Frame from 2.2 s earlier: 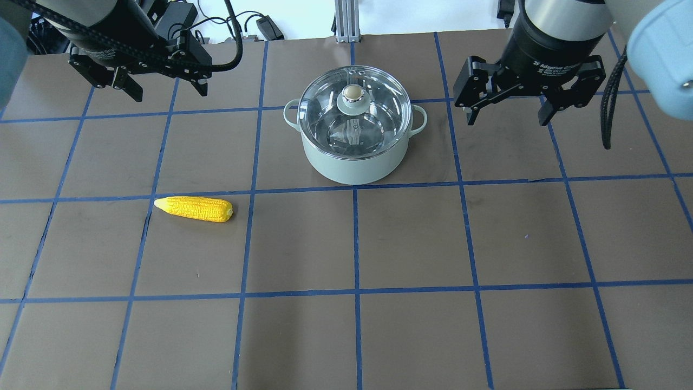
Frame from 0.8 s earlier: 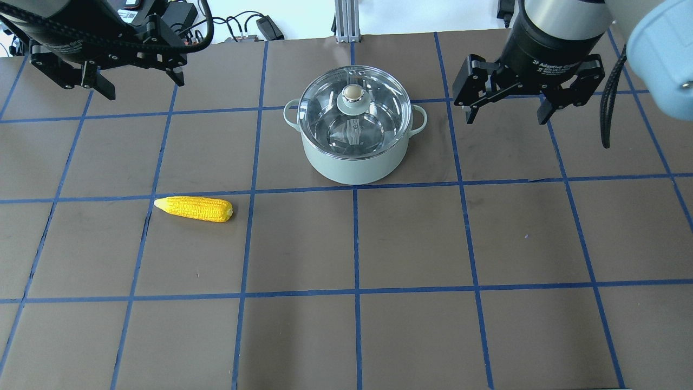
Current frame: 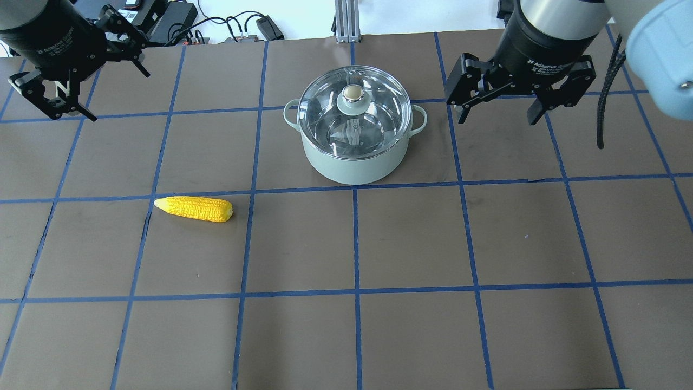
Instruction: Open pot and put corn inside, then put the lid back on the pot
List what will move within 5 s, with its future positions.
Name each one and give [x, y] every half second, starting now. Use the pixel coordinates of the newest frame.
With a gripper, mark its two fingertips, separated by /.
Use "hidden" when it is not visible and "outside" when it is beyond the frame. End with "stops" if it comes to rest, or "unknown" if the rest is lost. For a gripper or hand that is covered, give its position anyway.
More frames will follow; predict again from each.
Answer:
robot's left gripper: [97, 117]/[144, 77] [116, 146]/[155, 104] [114, 164]/[148, 122] [108, 177]/[137, 137] [123, 192]/[146, 154] [142, 204]/[161, 167] [163, 208]/[178, 173] [176, 225]/[189, 190] [178, 222]/[189, 188] stops

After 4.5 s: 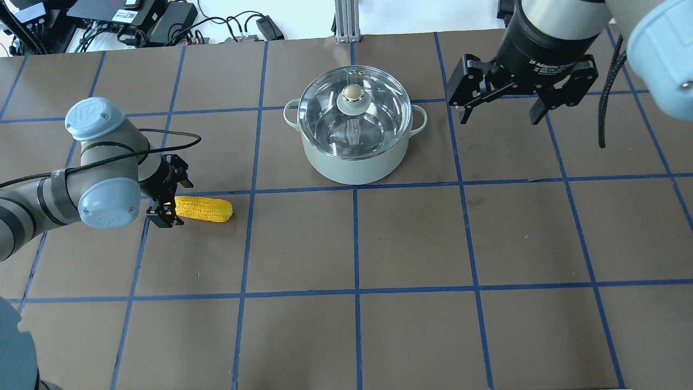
yellow corn cob: [195, 209] [195, 209] [195, 209] [195, 209] [195, 209] [196, 209] [197, 208] [197, 212] [189, 198] [185, 193] [182, 188]
robot's left gripper: [182, 222]/[190, 188] [183, 223]/[191, 190] [185, 222]/[192, 191] [189, 221]/[196, 193] [192, 218]/[198, 195] [196, 216]/[200, 199] [197, 213]/[200, 202] [197, 216]/[200, 206] [188, 202]/[191, 192] [183, 195]/[186, 184] [182, 192]/[185, 181]
robot's right gripper: [466, 118]/[531, 119] [466, 118]/[531, 119] [466, 118]/[531, 119] [466, 118]/[531, 119] [466, 118]/[530, 118] [424, 73]/[481, 78] [344, 68]/[389, 77] [340, 80]/[380, 86] [343, 87]/[379, 93] [344, 90]/[376, 95] [347, 92]/[371, 96]

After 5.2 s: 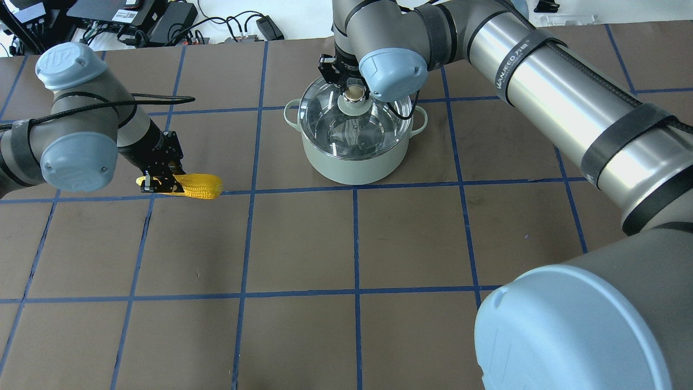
yellow corn cob: [181, 185] [180, 180] [199, 161] [259, 131] [303, 111] [319, 111] [335, 110] [346, 105] [347, 103] [350, 104] [354, 112]
glass pot lid with knob: [354, 109] [358, 97] [399, 91] [443, 121] [471, 141] stops
robot's left gripper: [181, 190]/[184, 180] [180, 186]/[183, 175] [202, 162]/[205, 151] [253, 137]/[254, 126] [313, 112]/[312, 101] [335, 113]/[334, 103] [344, 121]/[342, 111] [347, 107]/[345, 98] [348, 109]/[347, 98] [352, 111]/[350, 97] [354, 107]/[350, 78]
robot's right gripper: [348, 92]/[370, 96] [350, 74]/[373, 76] [401, 62]/[429, 64] [451, 101]/[483, 102] [456, 110]/[488, 109] stops

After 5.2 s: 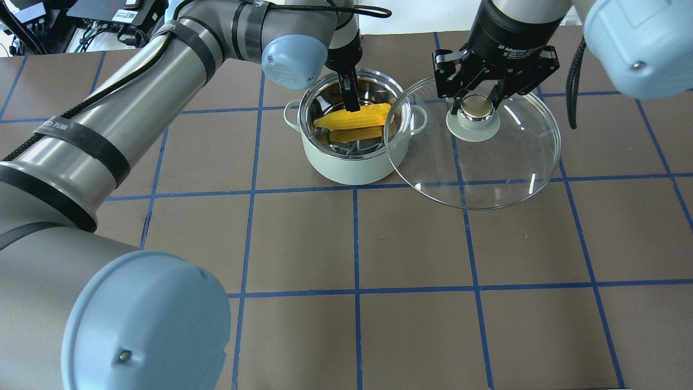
glass pot lid with knob: [472, 142] [471, 140] [441, 100] [394, 80] [354, 92] [350, 100] [353, 105] stops
robot's left gripper: [354, 107]/[349, 72] [346, 96]/[351, 57] [297, 63]/[324, 25] [208, 27]/[256, 5] [145, 19]/[206, 10] [153, 76]/[213, 69] [160, 97]/[218, 94] [156, 97]/[213, 94] stops
robot's right gripper: [456, 109]/[489, 108] [459, 107]/[491, 106] [451, 78]/[482, 78] [383, 50]/[409, 52] [344, 69]/[367, 73] [342, 76]/[364, 80] [347, 85]/[369, 89] [348, 89]/[369, 93] stops

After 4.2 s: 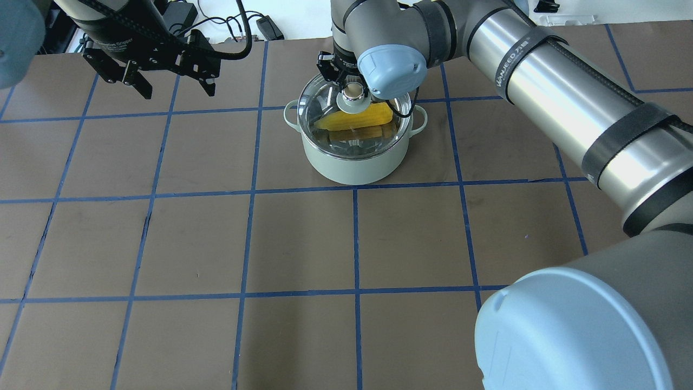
robot's right gripper: [348, 91]/[369, 94] [348, 92]/[369, 96] [348, 94]/[369, 97] [344, 79]/[387, 83] [430, 87]/[487, 90] [465, 114]/[530, 115] stops

